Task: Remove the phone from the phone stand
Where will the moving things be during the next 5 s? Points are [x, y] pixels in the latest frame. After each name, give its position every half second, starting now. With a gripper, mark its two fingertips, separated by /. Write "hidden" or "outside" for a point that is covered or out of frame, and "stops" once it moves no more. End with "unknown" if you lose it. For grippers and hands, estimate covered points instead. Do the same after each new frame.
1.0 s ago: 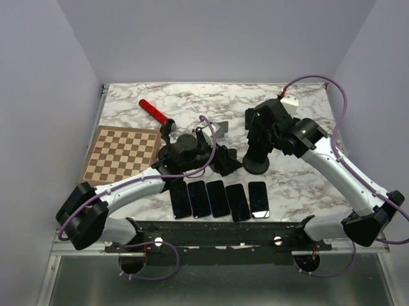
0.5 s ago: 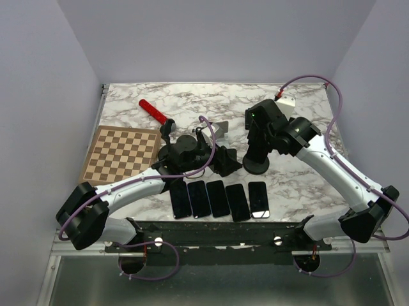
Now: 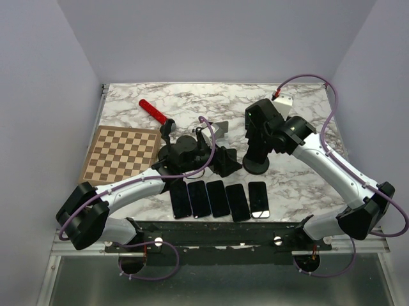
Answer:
black smartphone: [258, 145] [258, 145] [258, 145] [258, 143] [258, 142] [258, 141] [258, 140] [258, 140] [258, 139] [259, 138] [252, 137]
robot's left gripper: [233, 156]/[242, 166] [233, 156]/[242, 166] [231, 155]/[242, 164] [240, 139]/[248, 143] [242, 139]/[250, 144] [247, 138]/[252, 141] [248, 139]/[252, 141] [249, 138]/[252, 140] [246, 136]/[249, 138] stops
robot's right gripper: [253, 132]/[274, 138] [254, 131]/[274, 136] [254, 130]/[273, 134] [252, 129]/[272, 131] [252, 128]/[271, 129] [252, 128]/[271, 129] [251, 128]/[270, 129] [251, 128]/[270, 129] [251, 128]/[269, 127] [251, 131]/[267, 128] [244, 129]/[258, 126]

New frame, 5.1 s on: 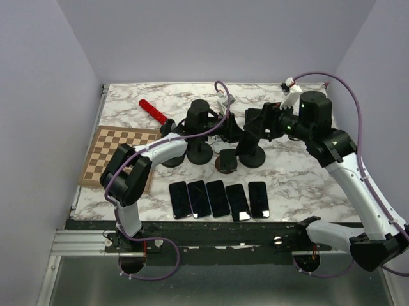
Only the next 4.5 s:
black smartphone: [251, 137] [284, 161] [286, 178] [283, 193] [283, 197] [280, 199] [278, 199] stops
robot's left gripper: [247, 135]/[249, 136] [245, 134]/[249, 136] [239, 125]/[247, 130] [208, 109]/[217, 122] [192, 118]/[205, 131] [181, 112]/[196, 125] [180, 113]/[196, 124] [180, 113]/[195, 124] [180, 113]/[195, 124] [171, 114]/[188, 124]
robot's right gripper: [246, 126]/[260, 123] [275, 146]/[294, 148] [277, 163]/[297, 166] [275, 176]/[293, 179] [278, 183]/[296, 186] [275, 188]/[292, 192] [273, 185]/[290, 190] [270, 183]/[289, 190] [269, 177]/[288, 186] [277, 149]/[297, 159]

